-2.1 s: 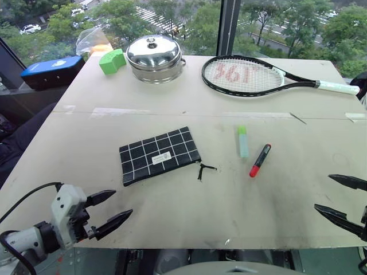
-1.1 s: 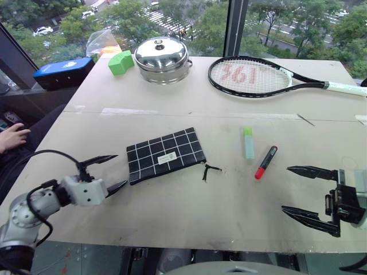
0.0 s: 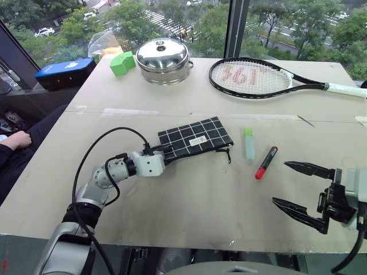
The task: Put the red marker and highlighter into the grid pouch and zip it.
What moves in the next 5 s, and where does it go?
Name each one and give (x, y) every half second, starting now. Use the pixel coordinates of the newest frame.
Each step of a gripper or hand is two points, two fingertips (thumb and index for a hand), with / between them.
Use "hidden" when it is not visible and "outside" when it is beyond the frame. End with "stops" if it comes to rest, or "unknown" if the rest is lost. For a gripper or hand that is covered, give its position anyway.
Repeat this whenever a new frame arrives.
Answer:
black grid-pattern zipper pouch: (196, 139) (200, 135) (202, 133) (203, 134) (204, 134) (207, 134) (211, 133) (212, 131) (210, 132) (208, 132) (205, 131)
green highlighter: (249, 144) (245, 142) (241, 142) (241, 142) (241, 142) hidden hidden (241, 142) hidden hidden (240, 142)
red and black marker: (266, 163) (261, 161) (257, 160) stops
left gripper: (173, 146)/(174, 157) (178, 144)/(180, 150) (181, 145)/(183, 146) (182, 145)/(184, 146) (183, 143)/(185, 145) (186, 140)/(188, 142) (189, 140)/(190, 142) (189, 137)/(190, 139) (188, 139)/(190, 140) stops
right gripper: (284, 163)/(272, 198) (258, 146)/(244, 166) (237, 133)/(226, 138) (231, 133)/(227, 136) (223, 136)/(221, 139) (210, 138)/(208, 140) (198, 144)/(196, 148) (202, 146)/(196, 159) (202, 142)/(198, 153) (199, 137)/(197, 146) (206, 133)/(202, 140)
human hand: (26, 132)/(31, 138) (17, 137)/(22, 143) (10, 141)/(15, 147) stops

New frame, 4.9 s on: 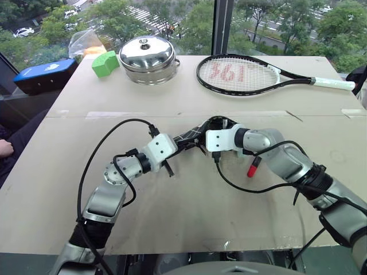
black grid-pattern zipper pouch: (208, 133) (196, 124) (198, 125) (200, 125) (207, 130) (211, 132) (213, 131) (212, 129) (218, 131) (221, 132) (222, 132)
green highlighter: (240, 142) (240, 142) (234, 139) (251, 127) hidden hidden hidden hidden hidden hidden hidden
red and black marker: (257, 160) (257, 160) (257, 160) (256, 160) (258, 161) (259, 161) (260, 161) (272, 149) hidden hidden hidden
left gripper: (189, 140)/(190, 142) (177, 136)/(179, 138) (178, 137)/(180, 139) (180, 136)/(182, 138) (189, 141)/(190, 143) (192, 142)/(194, 143) (192, 140)/(193, 142) (191, 140)/(193, 142) (197, 139)/(198, 141) (198, 138)/(200, 140) (199, 137)/(201, 139)
right gripper: (196, 133)/(196, 141) (244, 136)/(225, 137) (240, 145)/(232, 150) (263, 129)/(261, 137) (228, 129)/(227, 139) (224, 129)/(223, 142) (248, 147)/(244, 153) (272, 147)/(267, 153) (221, 129)/(221, 134) (232, 126)/(229, 142) (214, 136)/(204, 150)
human hand: (8, 142)/(13, 147) (9, 142)/(14, 147) (10, 140)/(15, 147) (7, 143)/(11, 150) (9, 141)/(14, 147) (10, 139)/(15, 146) (10, 140)/(15, 146) (8, 142)/(13, 148) (3, 146)/(7, 152) (9, 140)/(14, 146) (9, 140)/(14, 146)

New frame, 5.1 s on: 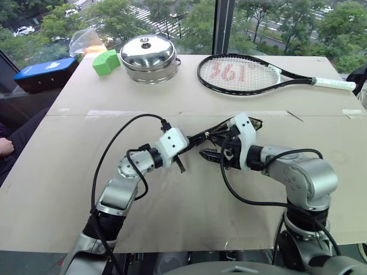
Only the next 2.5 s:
black grid-pattern zipper pouch: (222, 132) (222, 132) (222, 131) (224, 132) (224, 137) (221, 141)
left gripper: (199, 137)/(201, 139) (199, 137)/(201, 139) (198, 137)/(200, 139) (199, 138)/(201, 140) (181, 148)/(187, 157) (151, 159)/(163, 180)
right gripper: (210, 137)/(199, 152) (200, 139)/(197, 143) (215, 133)/(214, 137) (243, 135)/(242, 139) (289, 152)/(280, 165) (319, 164)/(299, 190)

